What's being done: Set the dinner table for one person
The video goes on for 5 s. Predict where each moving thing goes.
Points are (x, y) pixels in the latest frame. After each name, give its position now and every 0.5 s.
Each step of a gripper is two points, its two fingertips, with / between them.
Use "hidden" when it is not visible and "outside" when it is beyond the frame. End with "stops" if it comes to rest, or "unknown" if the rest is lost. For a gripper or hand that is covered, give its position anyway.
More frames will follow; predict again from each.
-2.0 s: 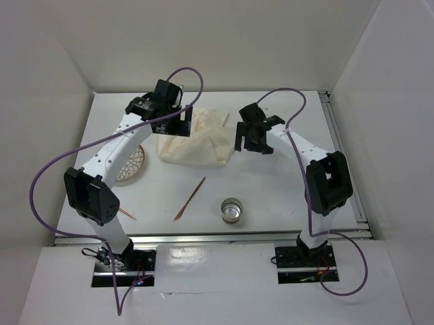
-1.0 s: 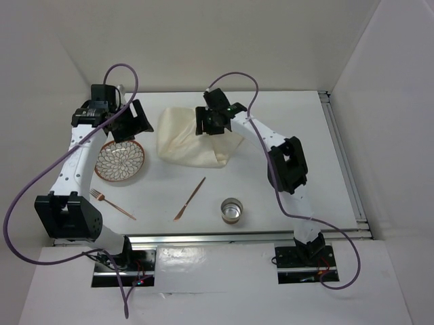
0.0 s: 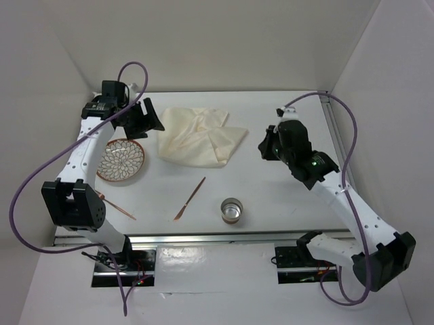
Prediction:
cream cloth placemat: (199, 137) (199, 137) (199, 137) (199, 137) (199, 137) (202, 136) (226, 151) (231, 154) (231, 154) (232, 154) (223, 130)
robot's left gripper: (147, 136)/(164, 129) (151, 149)/(167, 141) (152, 154)/(169, 144) (152, 156)/(169, 147) (153, 156)/(169, 147) (153, 153)/(169, 145) (162, 152)/(178, 144) (174, 178)/(188, 168) (178, 173)/(190, 163) (187, 162)/(187, 162) (163, 79)/(163, 79)
robot's right gripper: (259, 146)/(259, 146) (208, 144)/(218, 146) (195, 142)/(207, 148) (198, 143)/(209, 149) (198, 142)/(205, 146) (215, 139)/(215, 139) (269, 172)/(269, 172) (270, 174)/(270, 174) (270, 173)/(270, 173) (270, 173)/(270, 173) (268, 95)/(268, 95)

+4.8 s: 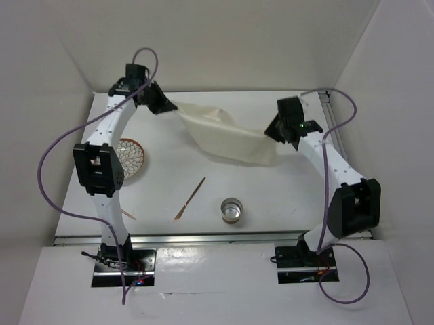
cream cloth placemat: (227, 135) (217, 120) (213, 127) (216, 105) (214, 109) (217, 134) (218, 142) (218, 142) (217, 144) (216, 147) (214, 149)
robot's left gripper: (175, 108)/(175, 108) (151, 75)/(151, 75) (147, 84)/(147, 84) (161, 75)/(161, 75) (164, 103)/(164, 103) (147, 133)/(161, 124) (175, 146)/(175, 146) (166, 167)/(166, 167) (165, 172)/(165, 172) (165, 177)/(165, 177) (164, 180)/(164, 180)
robot's right gripper: (268, 132)/(268, 132) (272, 82)/(272, 82) (279, 84)/(279, 84) (268, 64)/(268, 64) (266, 97)/(266, 97) (265, 143)/(281, 154) (265, 147)/(265, 147) (260, 169)/(260, 169) (260, 176)/(260, 176) (262, 179)/(262, 179) (263, 182)/(263, 182)

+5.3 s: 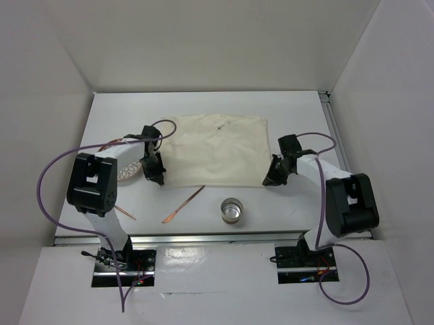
robot's left gripper: (161, 183)/(161, 183) (144, 167)/(160, 162) (146, 190)/(158, 183) (155, 185)/(155, 185) (155, 186)/(155, 186) (143, 183)/(158, 174) (107, 164)/(123, 149) (110, 177)/(120, 163) (116, 182)/(125, 168) (111, 178)/(120, 165) (114, 187)/(123, 173)
robot's right gripper: (263, 183)/(264, 184) (265, 166)/(280, 175) (267, 184)/(278, 195) (269, 183)/(269, 183) (272, 188)/(272, 188) (268, 169)/(282, 182) (274, 159)/(290, 171) (273, 166)/(289, 177) (272, 167)/(288, 177) stops

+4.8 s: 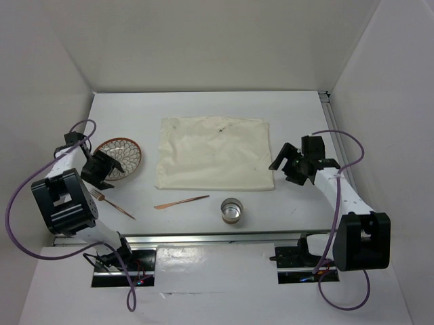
flower-patterned plate: (117, 159) (117, 158) (129, 135) (172, 116) (218, 144) (219, 149) stops
metal cup: (231, 211) (231, 211) (231, 211) (231, 211) (231, 211) (231, 211) (231, 211) (231, 211) (230, 201) (246, 133) (253, 121)
robot's left gripper: (112, 186)/(122, 172) (116, 184)/(122, 174) (116, 163)/(116, 163) (160, 130)/(160, 130) (199, 152)/(199, 152) (200, 156)/(200, 156) (188, 158)/(204, 152) (169, 126)/(188, 120) (158, 128)/(176, 121) (144, 139)/(162, 130) (135, 145)/(152, 135)
robot's right gripper: (270, 167)/(286, 178) (270, 168)/(286, 178) (270, 168)/(286, 178) (271, 168)/(288, 178) (274, 166)/(292, 176) (274, 163)/(291, 173) (240, 182)/(258, 183) (232, 208)/(248, 205) (240, 203)/(240, 203) (256, 121)/(257, 121) (263, 124)/(264, 124)

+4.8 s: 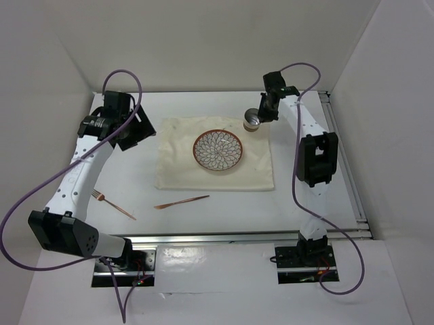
copper fork: (113, 204) (113, 204) (113, 204) (113, 204) (114, 203) (116, 189) (134, 158) (170, 150) (178, 156) stops
robot's left gripper: (136, 143)/(154, 133) (127, 151)/(145, 140) (116, 192)/(131, 180) (105, 203)/(112, 192) (107, 208)/(114, 196) (112, 198)/(112, 198) (129, 149)/(129, 149) (174, 139)/(174, 139) (179, 151)/(179, 151) (172, 148)/(186, 148) (125, 108)/(139, 101)
robot's right gripper: (261, 121)/(261, 121) (260, 126)/(264, 128) (251, 113)/(270, 118) (259, 120)/(278, 124) (256, 129)/(276, 132) (256, 132)/(276, 135) (259, 131)/(279, 135) (266, 142)/(287, 146) (272, 152)/(294, 156) (271, 154)/(294, 156) (192, 202)/(205, 182)

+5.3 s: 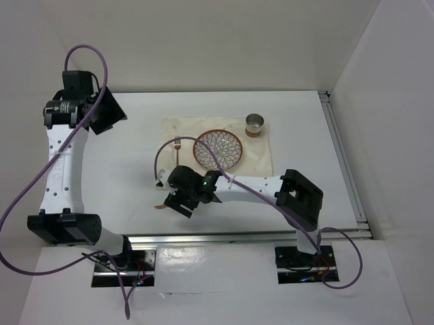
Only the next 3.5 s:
copper knife: (182, 202) (182, 202) (182, 202) (185, 200) (209, 177) (253, 163) stops
robot's right gripper: (182, 211)/(189, 195) (184, 208)/(189, 196) (185, 207)/(189, 198) (187, 205)/(188, 203) (211, 179)/(213, 178) (253, 165)/(255, 166) (255, 162)/(257, 162) (249, 154)/(268, 158)

